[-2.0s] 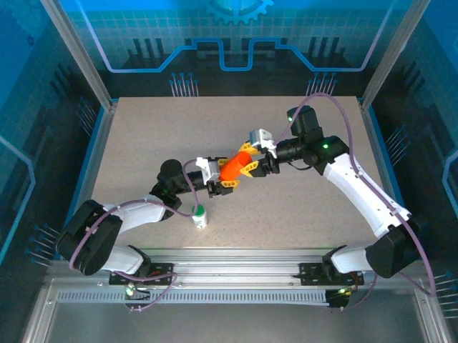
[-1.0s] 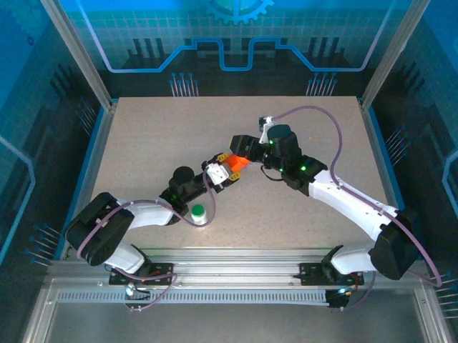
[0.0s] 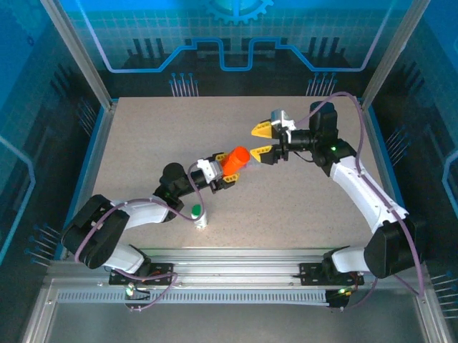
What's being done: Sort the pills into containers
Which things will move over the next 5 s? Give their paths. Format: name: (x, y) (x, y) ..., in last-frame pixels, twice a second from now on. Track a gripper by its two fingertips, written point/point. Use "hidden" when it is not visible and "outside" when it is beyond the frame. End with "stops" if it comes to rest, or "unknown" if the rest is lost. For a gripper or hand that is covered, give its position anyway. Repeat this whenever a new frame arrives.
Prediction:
robot's right gripper: (251, 151)/(252, 134) (242, 167)/(236, 144) (242, 167)/(239, 155) (236, 164)/(240, 155) (238, 153)/(249, 151) (243, 137)/(257, 137) (249, 168)/(248, 146) (248, 172)/(243, 150) (246, 170)/(243, 156) (239, 157)/(243, 150) (246, 146)/(257, 136)

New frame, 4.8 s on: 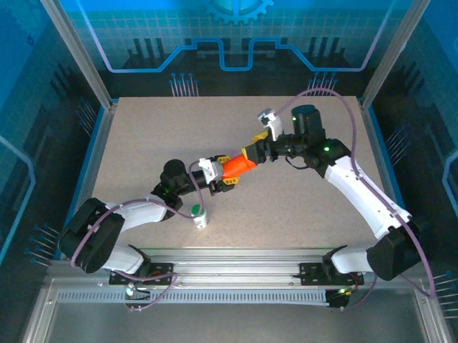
orange pill bottle: (238, 166) (236, 163) (235, 162) (234, 160) (245, 152) (263, 139) (281, 127) (284, 126) (286, 127) hidden (286, 127)
robot's left gripper: (235, 163)/(239, 177) (234, 159)/(240, 173) (233, 157)/(239, 171) (233, 157)/(239, 170) (230, 150)/(242, 175) (213, 138)/(233, 159) (187, 138)/(212, 146) (186, 141)/(211, 148) (185, 143)/(211, 148) (190, 146)/(213, 146) (204, 151)/(220, 145)
robot's right gripper: (243, 150)/(252, 141) (240, 154)/(253, 143) (239, 157)/(248, 152) (238, 157)/(245, 154) (241, 154)/(248, 152) (266, 129)/(277, 125) (278, 126)/(289, 122) (280, 124)/(290, 121) (279, 125)/(296, 121) (271, 129)/(288, 125) (251, 158)/(266, 154)

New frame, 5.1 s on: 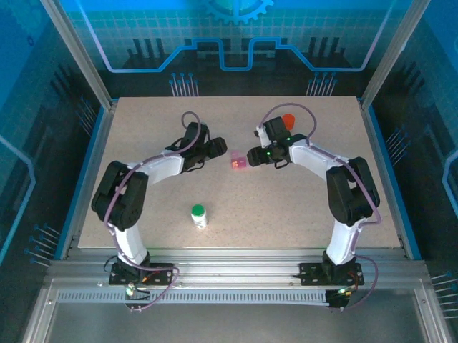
robot's left gripper: (207, 152)/(222, 147) (213, 151)/(226, 146) (214, 154)/(227, 150) (216, 155)/(228, 151) (218, 160)/(230, 157) (222, 164)/(235, 162) (223, 164)/(235, 163) (225, 167)/(236, 166) (228, 169)/(238, 168) (221, 159)/(232, 158) (223, 157)/(235, 159)
robot's right gripper: (251, 159)/(265, 156) (250, 163)/(264, 159) (251, 161)/(264, 158) (251, 159)/(263, 157) (251, 159)/(263, 157) (250, 159)/(263, 157) (250, 159)/(262, 157) (250, 158)/(262, 156) (250, 157)/(262, 155) (249, 156)/(260, 156) (250, 148)/(260, 147)

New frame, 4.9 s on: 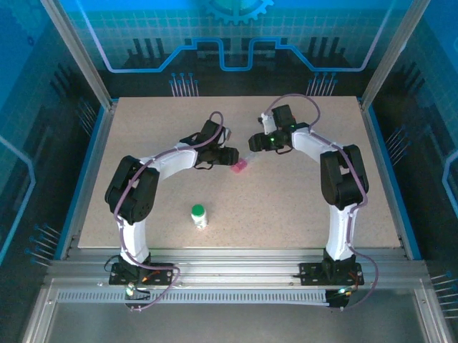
robot's left gripper: (222, 158)/(235, 159) (224, 156)/(237, 158) (232, 157)/(245, 162) (234, 160)/(246, 166) (234, 162)/(245, 168) (236, 160)/(246, 165) stops
robot's right gripper: (250, 146)/(261, 145) (249, 153)/(257, 152) stops

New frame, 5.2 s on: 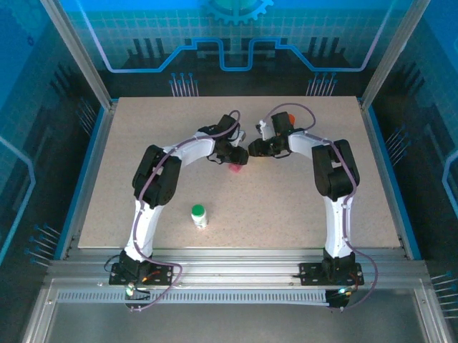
white pill bottle with green cap: (200, 217) (200, 217) (200, 217) (200, 217) (200, 217) (200, 217) (200, 217) (201, 216) (203, 216) (204, 217) (229, 177)
robot's left gripper: (234, 160)/(243, 162) (224, 151)/(235, 152) (218, 150)/(230, 150) (213, 142)/(227, 142) (194, 154)/(209, 154) (154, 158)/(174, 154) (131, 166)/(155, 161) (123, 170)/(149, 165) (124, 170)/(150, 165) (124, 170)/(151, 165) (153, 160)/(175, 156)
robot's right gripper: (249, 153)/(254, 153) (249, 153)/(255, 153) (250, 155)/(256, 155) (253, 159)/(258, 161) (242, 151)/(250, 149) (215, 197)/(221, 184) (195, 204)/(204, 191) (191, 211)/(200, 198) (194, 218)/(203, 204) (200, 216)/(202, 208) (231, 168)/(231, 158)

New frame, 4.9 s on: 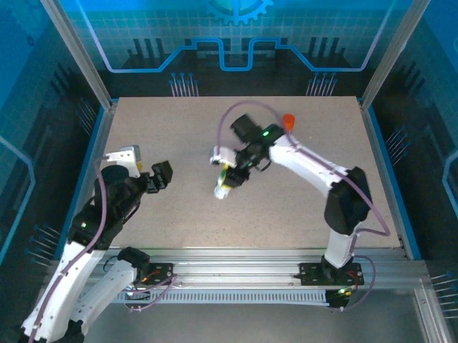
white pill bottle with green cap: (225, 184) (245, 145) (246, 162) (240, 170) (238, 171) (237, 172) (235, 160) (233, 148) (230, 141) stops
robot's left gripper: (143, 164)/(167, 161) (209, 138)/(226, 148) (232, 160)/(227, 186) (238, 169)/(233, 191) (239, 171)/(235, 189) (240, 174)/(236, 186) (239, 169)/(239, 182) (231, 150)/(238, 161) (227, 142)/(236, 153) stops
robot's right gripper: (224, 184)/(224, 176) (250, 145)/(249, 134) (256, 168)/(253, 156) (246, 175)/(241, 163) (246, 175)/(241, 163) (244, 176)/(239, 165) (253, 173)/(250, 151) (249, 141)/(257, 123) (228, 133)/(242, 123) (225, 142)/(239, 137) (227, 143)/(235, 141)

